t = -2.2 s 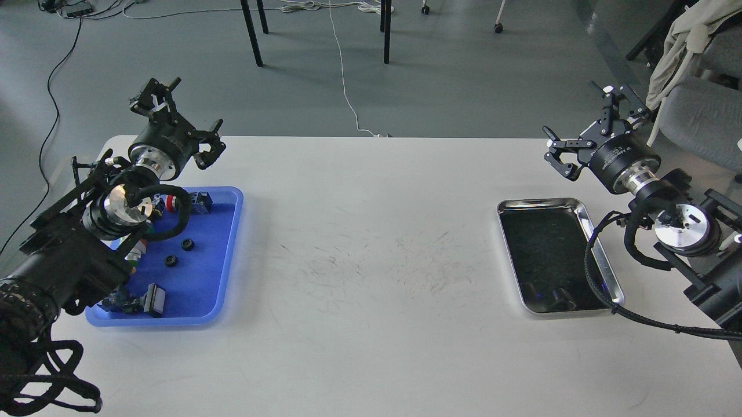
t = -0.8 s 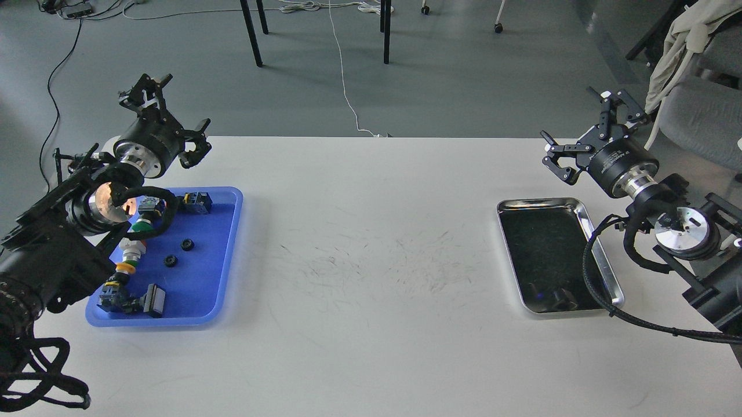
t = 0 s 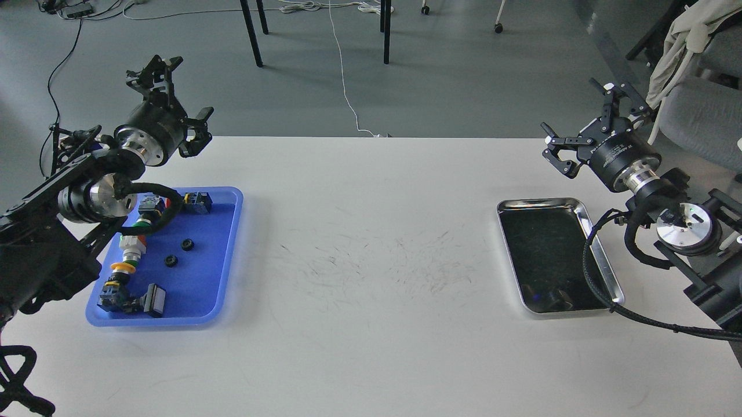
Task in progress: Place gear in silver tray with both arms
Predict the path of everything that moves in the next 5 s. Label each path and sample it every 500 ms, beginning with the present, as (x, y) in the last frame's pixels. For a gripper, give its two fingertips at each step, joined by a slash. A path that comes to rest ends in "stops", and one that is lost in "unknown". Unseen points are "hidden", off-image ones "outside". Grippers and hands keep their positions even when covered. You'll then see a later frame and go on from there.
small black gear: (188, 244) (188, 244) (188, 244) (188, 244) (188, 244) (188, 244) (189, 246) hidden hidden hidden (415, 258)
robot's left gripper: (175, 60)/(205, 106) (162, 123)/(145, 159) (183, 226)/(141, 222) (206, 245)/(169, 228) (214, 247)/(187, 233) (205, 252)/(187, 243) (190, 249)/(187, 247) (256, 141)/(253, 140) (432, 206)/(428, 204) (409, 240)/(404, 238) (432, 262)/(396, 245)
robot's right gripper: (592, 80)/(547, 120) (604, 67)/(555, 107) (612, 77)/(562, 114) (604, 86)/(556, 122) (601, 90)/(553, 126) (600, 89)/(552, 125) (597, 92)/(550, 127) (601, 89)/(553, 125) (613, 96)/(575, 138) (601, 100)/(570, 144) (578, 89)/(553, 138)

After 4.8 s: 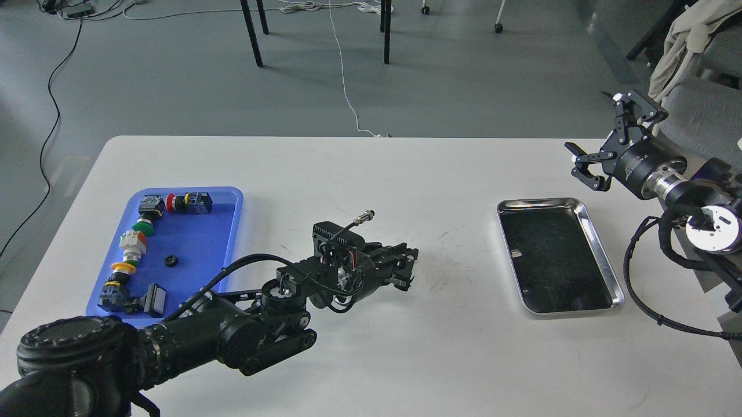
robot's left gripper: (422, 257)/(402, 248) (429, 192)/(392, 194) (241, 61)/(234, 100) (203, 56)/(201, 98) (205, 57)/(204, 99) (204, 56)/(203, 98) (201, 52)/(201, 95) stops
robot's right gripper: (597, 92)/(566, 139) (543, 65)/(535, 116) (399, 217)/(441, 216) (399, 261)/(437, 244) (414, 262)/(448, 247) (411, 257)/(445, 247) (411, 252)/(443, 245) (392, 257)/(424, 255) (402, 263)/(427, 261) (413, 263)/(421, 262) (416, 252)/(417, 252)

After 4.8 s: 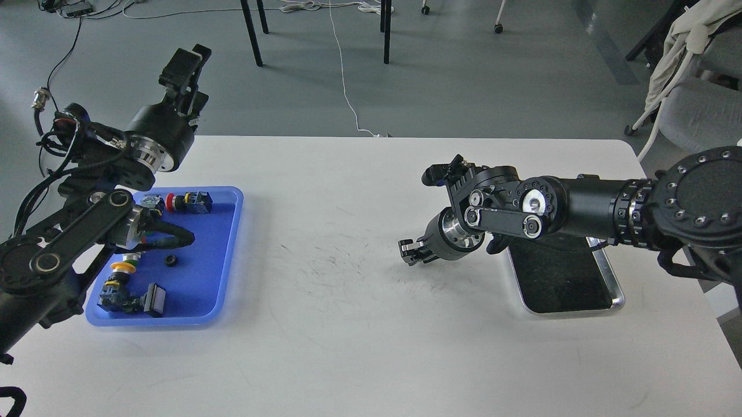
small black gear: (410, 257) (400, 229) (481, 216) (516, 222) (529, 229) (539, 234) stops
robot's left gripper: (201, 49)/(201, 92) (200, 49)/(201, 92) (211, 54)/(212, 97) (216, 58)/(216, 100) (216, 59)/(216, 101) (211, 60)/(211, 102) (166, 136)/(141, 164) (192, 244)/(151, 230) (195, 256)/(159, 242) (178, 260)/(161, 254) (173, 263)/(170, 262)
robot's right gripper: (417, 258)/(418, 258) (402, 224)/(403, 224) (510, 214)/(511, 214) (516, 235)/(517, 235) (534, 234)/(549, 238) (517, 168)/(555, 187) (582, 44)/(537, 89) (562, 140)/(518, 169) (562, 142)/(518, 171) (563, 139)/(519, 169) (566, 138)/(522, 167)

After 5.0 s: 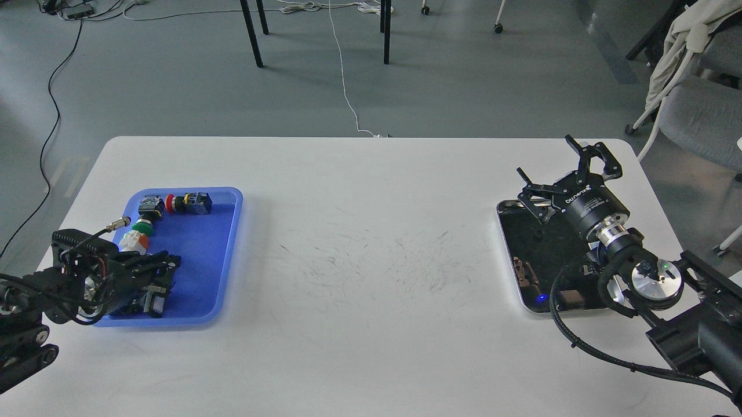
small black gear: (172, 261) hidden hidden hidden hidden (438, 288) stops
robot's left gripper: (173, 263)/(170, 262) (226, 177)/(223, 176) (443, 234)/(440, 232) (430, 264)/(426, 262) (447, 285)/(428, 277) (448, 239)/(408, 236) (323, 76)/(299, 107) (296, 58)/(274, 90) (300, 54)/(278, 87) stops
robot's right gripper: (566, 138)/(522, 167) (579, 125)/(533, 156) (608, 121)/(562, 154) (609, 121)/(563, 155) (608, 121)/(562, 155) (564, 83)/(523, 128) (458, 160)/(487, 187) (421, 284)/(461, 267) (416, 303)/(451, 281) (425, 297)/(452, 278) (444, 287)/(445, 287)

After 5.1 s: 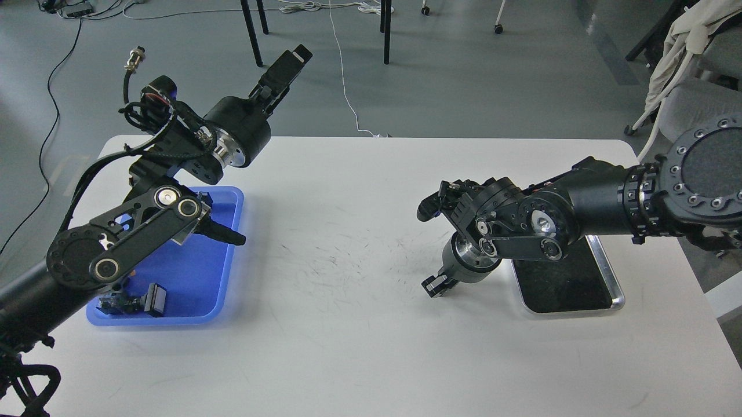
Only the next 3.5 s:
small black gear: (438, 288) (502, 274) (565, 259) (564, 254) stops
robot's left gripper: (302, 50)/(282, 85) (300, 50)/(279, 85) (313, 57)/(292, 91) (310, 57)/(290, 91) (312, 57)/(291, 91) (302, 58)/(283, 93) (245, 77)/(256, 123) (215, 87)/(237, 130)
robot's right gripper: (444, 286)/(444, 286) (528, 190)/(529, 189) (575, 259)/(576, 259) (558, 264)/(562, 265) (534, 238)/(575, 244) (579, 26)/(579, 78) (593, 79)/(543, 115) (587, 100)/(538, 131)

